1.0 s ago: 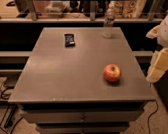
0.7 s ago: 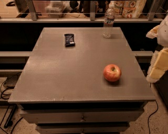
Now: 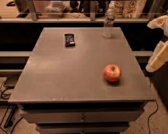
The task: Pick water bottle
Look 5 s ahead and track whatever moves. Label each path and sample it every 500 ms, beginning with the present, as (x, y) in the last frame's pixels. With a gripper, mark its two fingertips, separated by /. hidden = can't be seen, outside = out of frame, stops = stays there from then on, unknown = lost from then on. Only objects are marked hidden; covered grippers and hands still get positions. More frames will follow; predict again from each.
robot gripper: (149, 69)/(148, 25) (141, 54)/(146, 15) (136, 48)/(145, 12) (132, 45)/(143, 11) (121, 38)/(137, 10) (113, 33)/(132, 10) (110, 31)/(130, 11) (105, 32)/(126, 14) (101, 32)/(121, 16) (99, 30)/(117, 17) (99, 28)/(113, 17)

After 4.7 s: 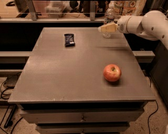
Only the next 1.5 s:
clear plastic water bottle: (109, 21) (109, 21) (108, 21) (107, 17)
robot gripper: (99, 29)/(116, 17) (98, 27)/(112, 16) (99, 23)/(104, 18) (100, 19)/(103, 15)

